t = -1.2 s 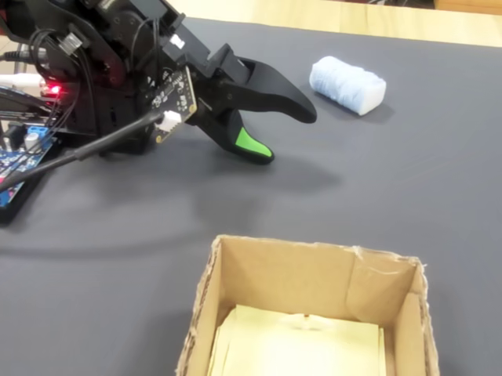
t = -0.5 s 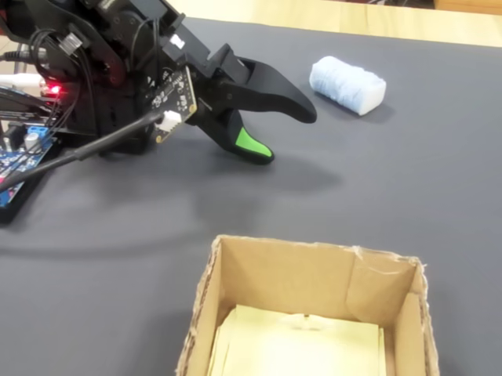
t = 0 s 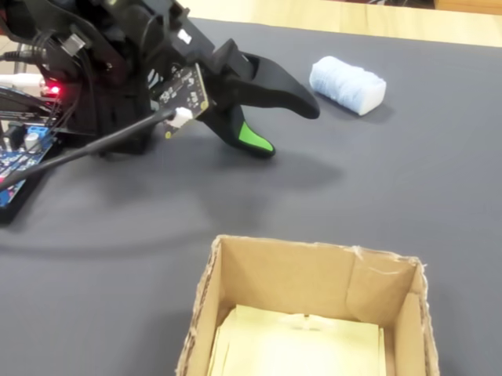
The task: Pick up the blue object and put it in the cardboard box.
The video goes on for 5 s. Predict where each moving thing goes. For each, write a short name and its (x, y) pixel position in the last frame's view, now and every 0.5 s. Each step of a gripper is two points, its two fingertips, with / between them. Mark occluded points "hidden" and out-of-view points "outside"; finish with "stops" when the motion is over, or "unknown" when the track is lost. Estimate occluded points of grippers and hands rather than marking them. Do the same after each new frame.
light blue yarn-wrapped foam block: (347, 85) (347, 85) (347, 85) (347, 85) (351, 85) (354, 86) (357, 85) (360, 82) (341, 133) (307, 219) (286, 283)
black robot gripper: (272, 154)/(317, 115) (274, 131)/(320, 91) (290, 105)/(317, 80) (325, 74)/(304, 91) (349, 60)/(311, 94) (348, 70)/(320, 94) (343, 78)/(340, 82) (342, 81)/(372, 60) (338, 126)/(377, 107) (331, 199)/(366, 200) (334, 211)/(372, 202)

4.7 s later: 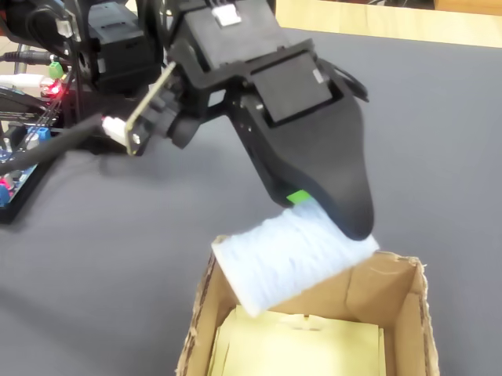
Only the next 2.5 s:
light blue yarn-wrapped foam block: (293, 254) (282, 303) (280, 341) (282, 345) stops
black robot gripper: (328, 229)/(361, 237) (339, 199)/(379, 178) (345, 148)/(389, 101) (309, 128)/(354, 78) (273, 151)/(316, 109) (273, 151)/(315, 109)

